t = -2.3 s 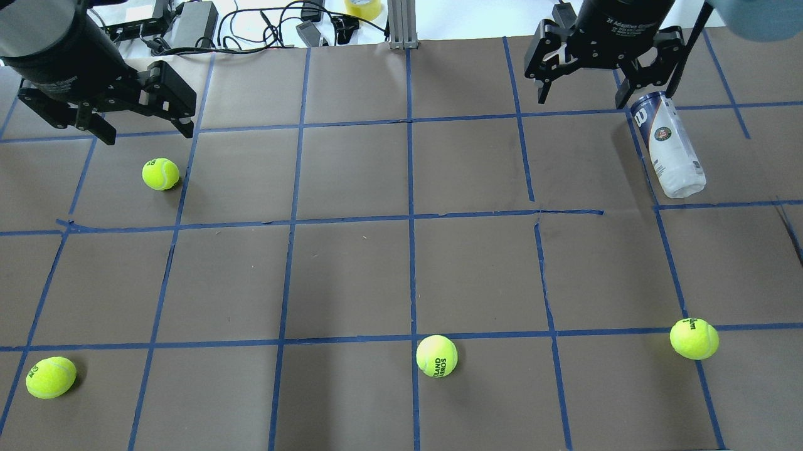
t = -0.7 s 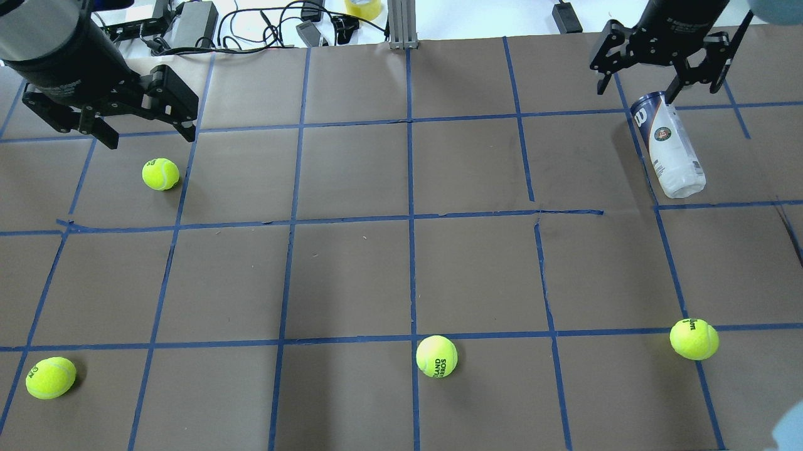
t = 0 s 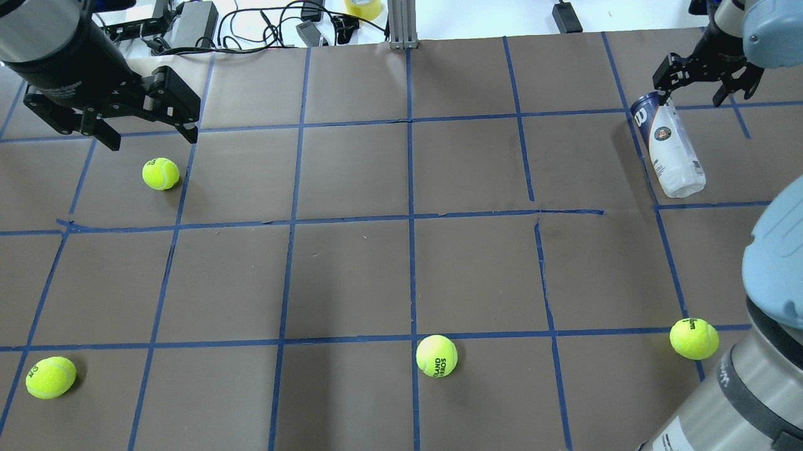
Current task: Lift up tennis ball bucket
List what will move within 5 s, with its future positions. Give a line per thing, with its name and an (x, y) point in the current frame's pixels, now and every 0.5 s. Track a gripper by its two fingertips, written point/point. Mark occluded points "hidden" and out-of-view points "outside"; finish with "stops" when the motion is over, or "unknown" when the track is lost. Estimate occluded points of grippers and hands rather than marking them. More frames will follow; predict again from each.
white and navy tennis ball can: (668, 144) (668, 144) (668, 144) (668, 144) (669, 144) (670, 131) (610, 109) (485, 132) (402, 158) (366, 191) (359, 201)
robot's left gripper: (121, 145)/(192, 138) (121, 143)/(192, 135) (121, 139)/(191, 133) (124, 144)/(194, 137) (126, 147)/(195, 140) (130, 150)/(198, 143) (132, 153)/(199, 146) (104, 150)/(170, 142) (78, 150)/(143, 140) stops
robot's right gripper: (664, 100)/(715, 101) (652, 123)/(698, 123) (645, 142)/(687, 143) (644, 148)/(686, 148) (646, 147)/(684, 147) (649, 138)/(679, 138) (589, 116)/(617, 110) (471, 144)/(492, 128) (397, 177)/(407, 153) (366, 209)/(367, 181) (360, 220)/(363, 190)

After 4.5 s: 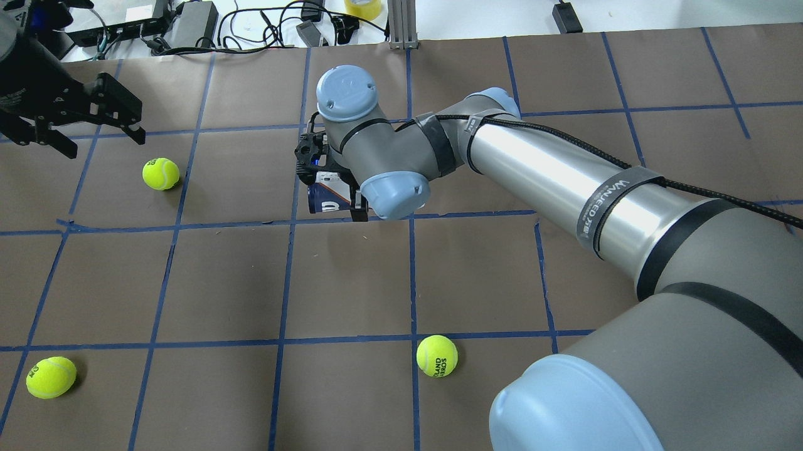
white and navy tennis ball can: (364, 193) (359, 202) (355, 208) stops
robot's left gripper: (77, 153)/(140, 140) (79, 152)/(142, 139) (80, 152)/(143, 139) (82, 150)/(145, 138) (115, 151)/(172, 137) (174, 168)/(220, 148) (221, 187)/(259, 165) (250, 194)/(281, 172) (271, 194)/(300, 175) (288, 197)/(317, 181) (294, 200)/(323, 184)
robot's right gripper: (365, 211)/(366, 182) (360, 221)/(363, 191) (351, 225)/(357, 185) (366, 193)/(378, 151) (470, 133)/(497, 94) (554, 112)/(601, 83) (580, 103)/(638, 85) (584, 103)/(647, 89) (585, 100)/(652, 94) (584, 99)/(655, 105) (585, 111)/(657, 118)

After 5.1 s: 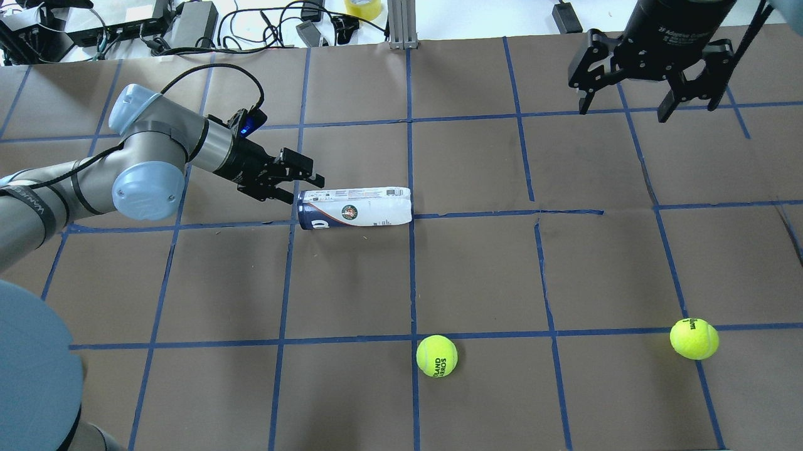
white and navy tennis ball can: (355, 208) (355, 208) (356, 208) (345, 194) (325, 166) (303, 135) (296, 116) (311, 126) (320, 132) (317, 130) (315, 129)
robot's left gripper: (296, 200)/(324, 185) (305, 205)/(332, 190) (309, 208)/(334, 193) (321, 193)/(327, 189) (314, 146)/(319, 143) (297, 101)/(297, 101) (294, 77)/(294, 77) (314, 94)/(314, 94) (330, 104)/(332, 104) (316, 98)/(351, 94) (285, 72)/(340, 65)

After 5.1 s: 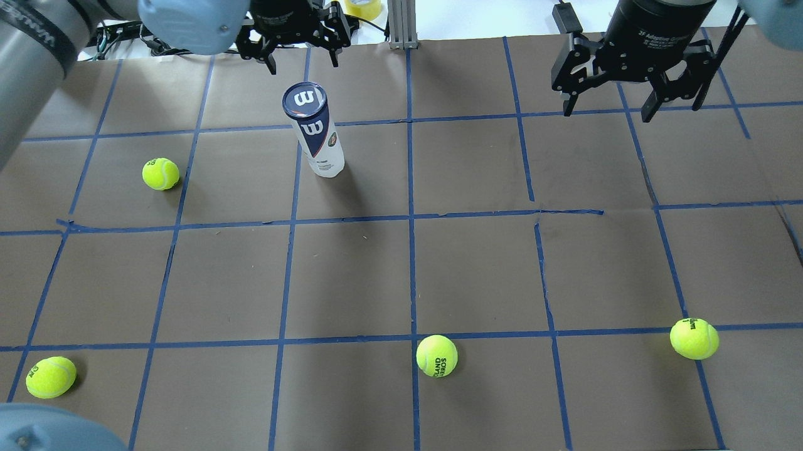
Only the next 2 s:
robot's left gripper: (276, 70)/(332, 63) (202, 73)/(262, 67) (171, 116)/(233, 112) (162, 136)/(225, 131) (158, 138)/(221, 132)

